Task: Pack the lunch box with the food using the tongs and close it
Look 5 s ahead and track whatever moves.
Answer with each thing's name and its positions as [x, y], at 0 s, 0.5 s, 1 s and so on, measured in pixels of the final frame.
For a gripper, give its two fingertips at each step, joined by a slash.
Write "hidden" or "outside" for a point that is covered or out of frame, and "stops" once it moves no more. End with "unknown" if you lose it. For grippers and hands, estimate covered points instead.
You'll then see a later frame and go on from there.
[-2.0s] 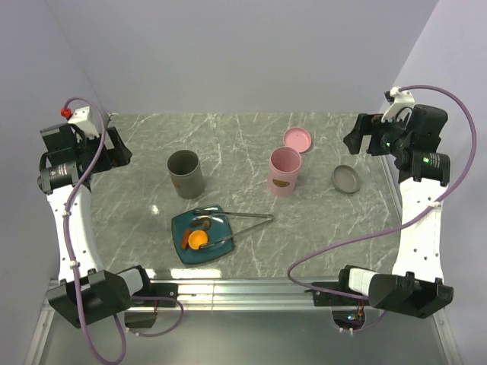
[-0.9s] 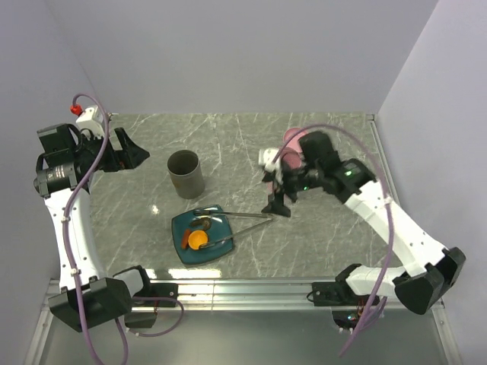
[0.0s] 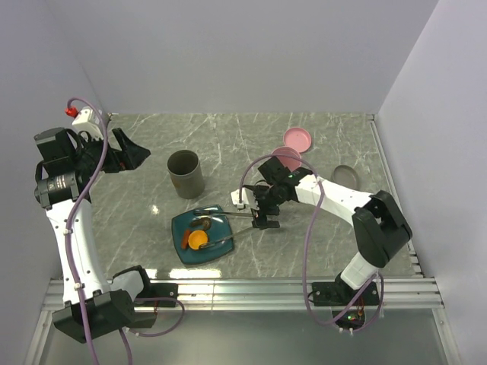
robot's right gripper: [260, 228]/[253, 205] [263, 231]/[257, 209] [256, 237]/[250, 215] [246, 235]/[241, 213] [243, 236]/[238, 214] [242, 236]/[238, 215] [246, 236]/[241, 213] [248, 238]/[243, 216] [242, 237]/[238, 216] [241, 237]/[238, 219] [244, 231]/[242, 214]

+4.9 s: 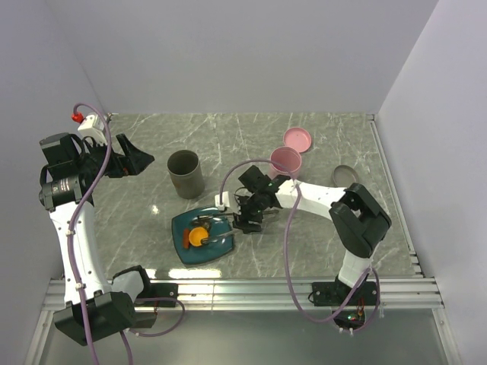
metal tongs: [234, 223] [236, 217] [240, 213] [243, 214] [243, 216] [243, 226] [242, 230] [242, 227] [243, 226] [243, 228] [240, 229]
robot's right gripper: [244, 232]/[242, 216] [243, 225]/[242, 208] [249, 221]/[247, 204] [247, 224]/[250, 212] [245, 227]/[249, 218] [244, 235]/[249, 230] [242, 240]/[247, 236] [242, 236]/[247, 232] [243, 236]/[249, 232] [243, 238]/[249, 234] [239, 238]/[243, 235]

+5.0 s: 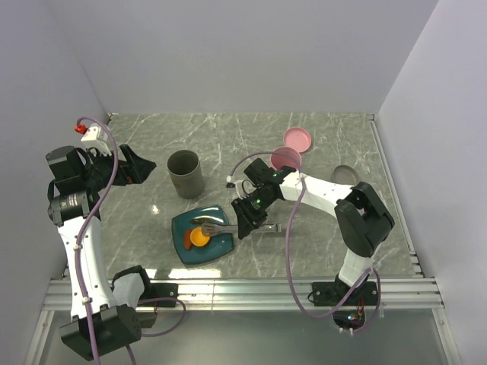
metal tongs: [240, 229] [240, 224] [263, 196] [317, 164] [327, 172] [322, 170] [309, 168] [272, 189] [238, 201] [227, 210] [224, 212]
round orange cup-shaped food: [200, 236] [198, 230] [220, 192] [279, 144] [290, 151] [290, 154] hidden hidden hidden hidden hidden
robot's right gripper: [239, 238]/[243, 235] [240, 233]/[242, 231] [262, 204]/[265, 202] [314, 173]/[317, 172] [321, 178]/[325, 178] [320, 176]/[325, 176] [317, 171]/[324, 170] [271, 201]/[275, 196] [244, 212]/[246, 205] [232, 219]/[232, 210] [230, 221]/[230, 212]

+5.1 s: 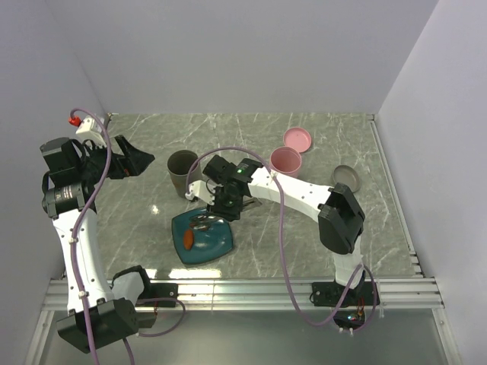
metal tongs: [224, 212] [221, 207] [221, 207] [221, 210] [221, 210] [218, 180] [212, 142] [207, 145] [208, 151] [213, 167] [223, 194]
brown shrimp: [202, 224] [200, 223] [201, 223] [202, 224] [200, 222] [190, 188] [180, 143] [178, 144] hidden hidden hidden
robot's right gripper: [229, 220]/[230, 211] [225, 214]/[226, 205] [226, 217]/[227, 208] [227, 216]/[228, 212] [226, 218]/[227, 213] [225, 183]/[227, 178] [212, 146]/[215, 141] [209, 154]/[212, 149] [211, 163]/[213, 158] [210, 165]/[214, 157] [227, 192]/[230, 183]

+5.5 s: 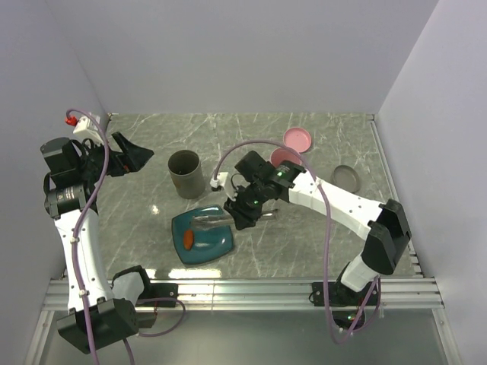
metal tongs: [232, 219] [232, 241] [230, 234] [229, 234] [224, 231] [222, 230] [224, 225] [227, 218] [231, 209] [230, 165] [229, 155]
reddish-orange oblong food piece: [188, 239] [188, 239] [188, 239] [188, 239] [187, 239] [186, 239] [185, 234] [188, 226] [188, 214] [183, 160] [186, 149]
robot's right gripper: [237, 229]/[239, 221] [235, 252]/[238, 247] [232, 242]/[236, 239] [231, 243]/[236, 241] [226, 240]/[232, 239] [222, 238]/[228, 237] [223, 236]/[226, 236] [228, 226]/[231, 225] [233, 223]/[235, 221] [229, 170]/[231, 168] [227, 163]/[230, 161]

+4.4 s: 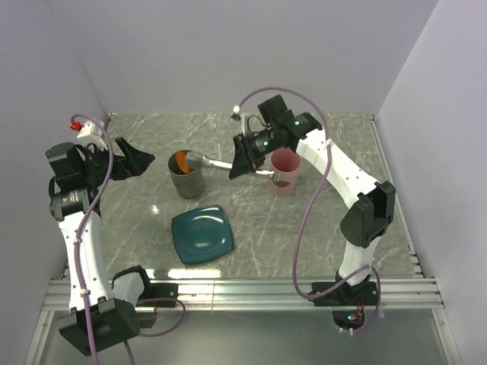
metal tongs: [231, 167] [229, 157] [227, 154] [225, 157] [224, 157] [233, 150] [247, 158] [234, 159] [229, 164] [227, 168] [225, 170]
reddish-orange oblong food piece: [183, 161] [186, 150] [186, 148] [186, 155] hidden hidden hidden hidden hidden hidden hidden
robot's right gripper: [230, 177]/[233, 176] [227, 162]/[230, 161] [225, 164]/[228, 163] [222, 167]/[226, 166] [221, 168]/[226, 165] [232, 161]/[237, 156] [248, 169]/[253, 167] [231, 166]/[239, 164] [224, 168]/[234, 165] [223, 178]/[239, 173] [220, 175]/[240, 168]

